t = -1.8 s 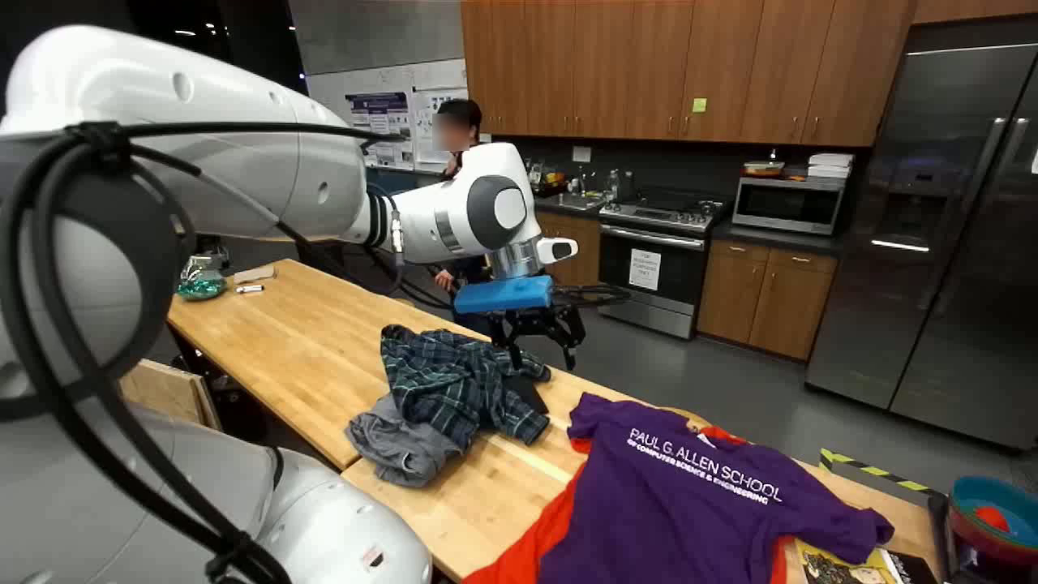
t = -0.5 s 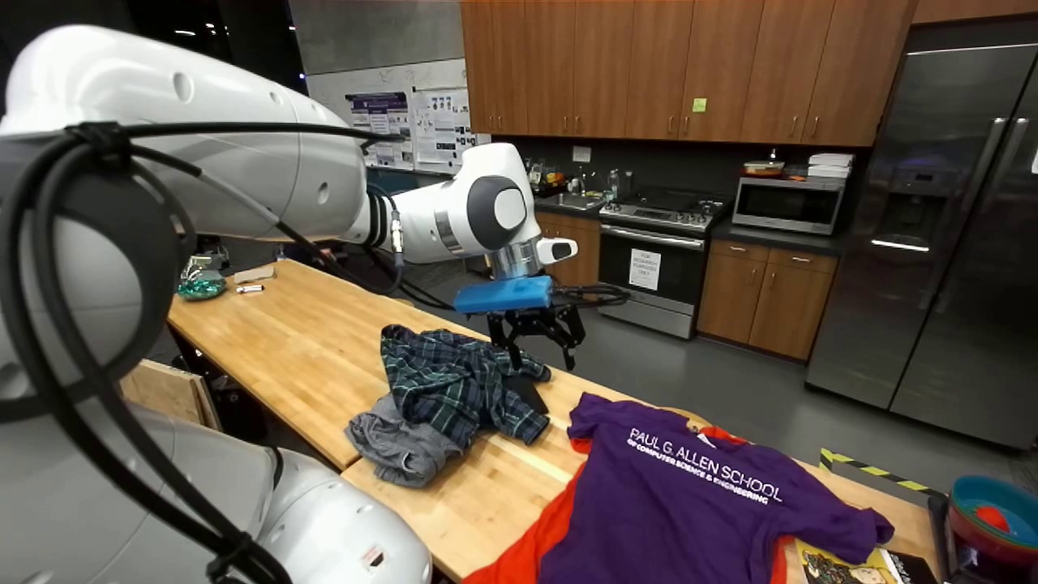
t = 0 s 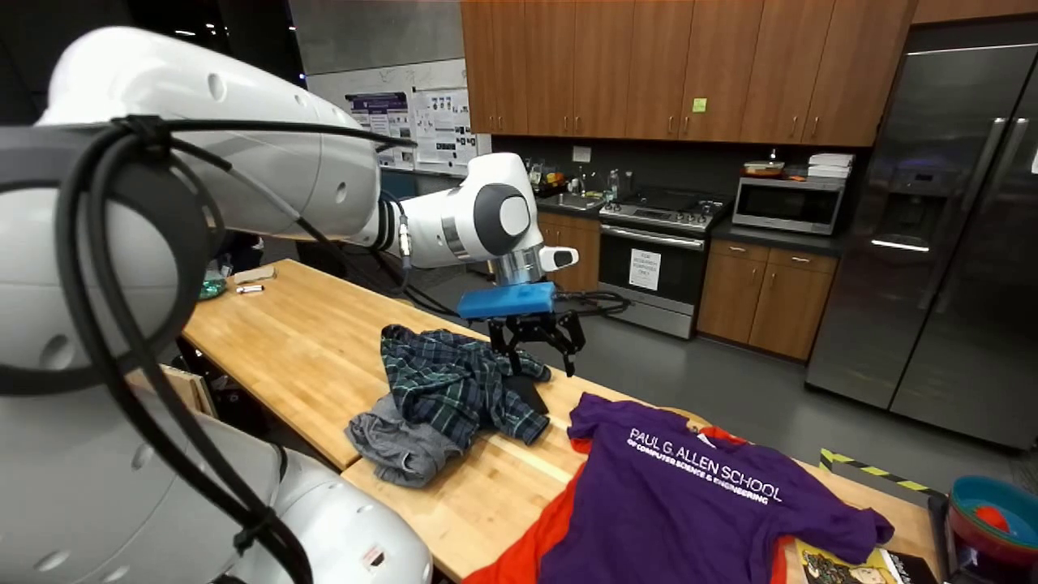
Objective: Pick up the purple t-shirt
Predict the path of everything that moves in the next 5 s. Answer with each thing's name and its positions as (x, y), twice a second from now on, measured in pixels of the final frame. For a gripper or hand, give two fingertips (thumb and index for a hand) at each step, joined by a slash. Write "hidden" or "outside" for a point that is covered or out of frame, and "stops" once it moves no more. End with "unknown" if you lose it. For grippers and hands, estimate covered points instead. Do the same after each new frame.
gripper: (570, 376)/(521, 376) (565, 370)/(519, 368) (552, 365)/(511, 357) (542, 375)/(507, 357) (530, 356)/(506, 325) (529, 344)/(513, 313) (536, 342)/(530, 314) (536, 343)/(530, 315) (537, 343)/(531, 315) (557, 363)/(545, 337) (575, 398)/(561, 368)

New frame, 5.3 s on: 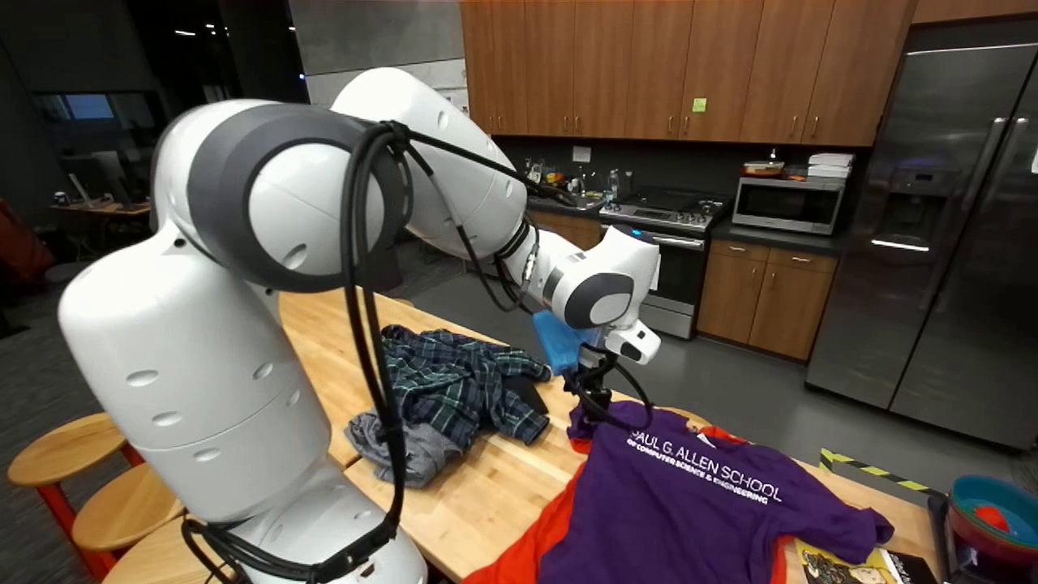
gripper: (582, 427)/(568, 392) (573, 484)/(564, 443) (560, 516)/(554, 472) (577, 546)/(574, 498) (586, 551)/(588, 502) (576, 550)/(576, 502) (577, 557)/(562, 513) (580, 541)/(560, 501) (580, 541)/(560, 501) (580, 543)/(560, 503) (622, 562)/(591, 525)

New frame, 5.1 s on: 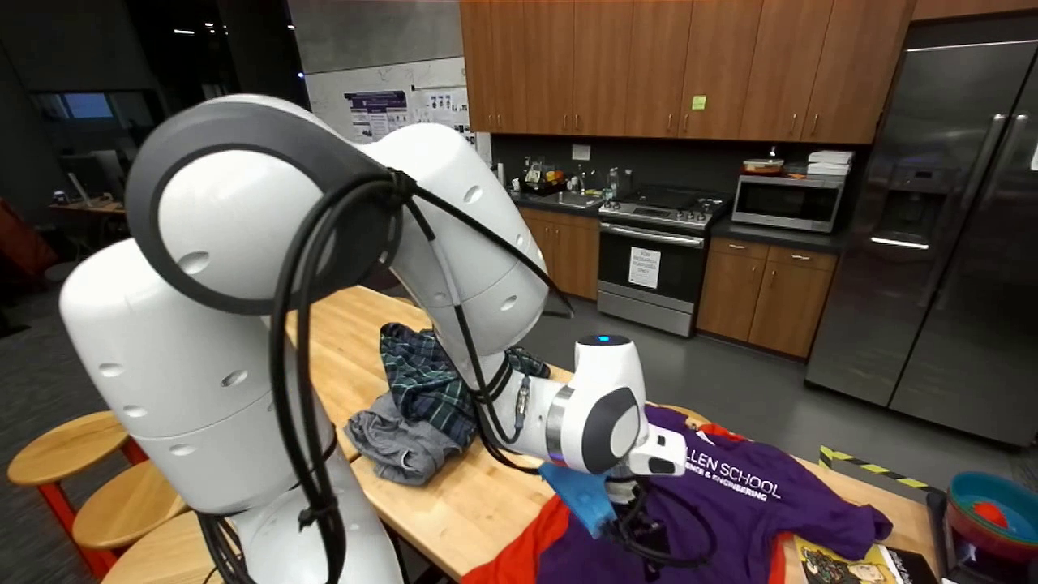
gripper: (649, 577)/(613, 537) outside outside/(593, 568) (601, 556)/(554, 550) (575, 543)/(530, 534) (559, 560)/(513, 539) (547, 577)/(502, 554) (535, 568)/(498, 553) (521, 557)/(509, 552) (531, 559)/(528, 557) (542, 565)/(520, 551)

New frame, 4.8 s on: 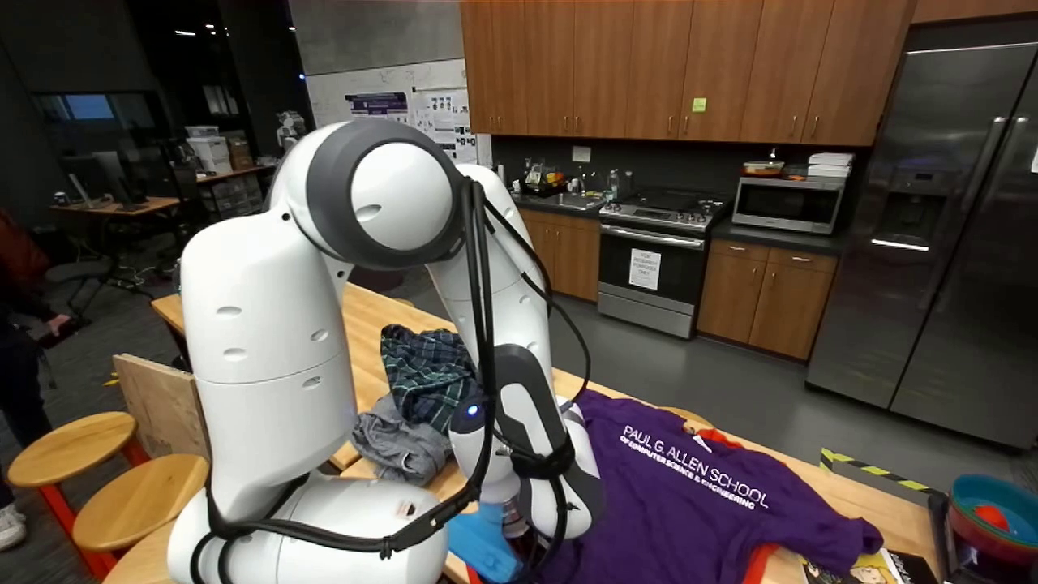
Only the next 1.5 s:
human hand: (65, 316)/(70, 326) (34, 337)/(42, 347) (27, 363)/(34, 375) (31, 393)/(36, 408)
gripper: (539, 565)/(527, 556) (543, 560)/(512, 541) (494, 490)/(486, 485) (500, 494)/(488, 486)

